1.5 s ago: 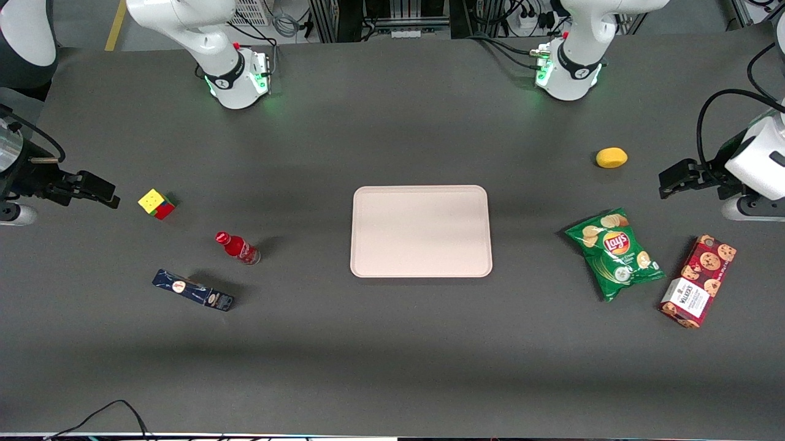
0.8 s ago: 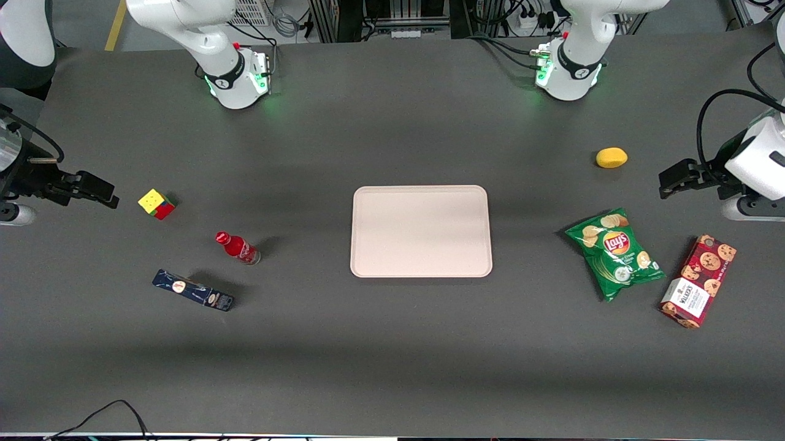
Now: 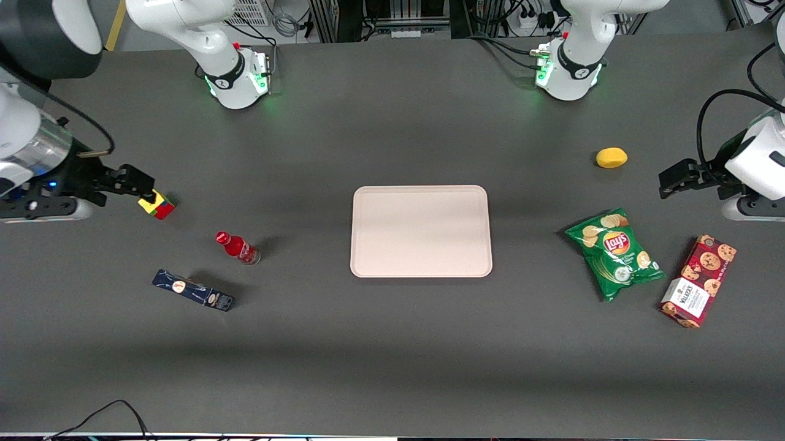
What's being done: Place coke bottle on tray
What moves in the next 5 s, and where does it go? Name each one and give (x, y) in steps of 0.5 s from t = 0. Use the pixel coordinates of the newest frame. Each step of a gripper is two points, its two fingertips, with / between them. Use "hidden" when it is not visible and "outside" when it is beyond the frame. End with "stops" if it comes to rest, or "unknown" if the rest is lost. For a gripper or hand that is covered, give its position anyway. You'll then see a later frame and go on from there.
gripper: (109, 202)/(154, 200) (140, 200)/(184, 195) (164, 221)/(205, 215) (190, 236)/(228, 228) (199, 244)/(236, 235) (204, 251)/(240, 242) (205, 250)/(240, 240) (206, 244)/(240, 234) (210, 241)/(237, 234) stops

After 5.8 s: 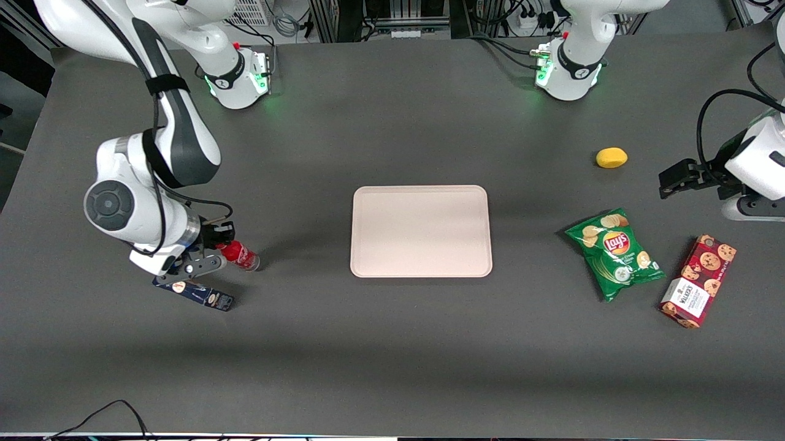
red coke bottle: (239, 255) (224, 246) (274, 235) (325, 225) (370, 217) (368, 234) stops
gripper: (216, 245)/(228, 242) (195, 236)/(209, 231) (233, 222)/(247, 219) (303, 202)/(317, 201) (357, 200)/(370, 200) (359, 221)/(371, 221) (358, 222)/(373, 222) (346, 221)/(383, 222) (343, 223)/(380, 222) (219, 218)/(267, 212) (134, 214)/(183, 212)

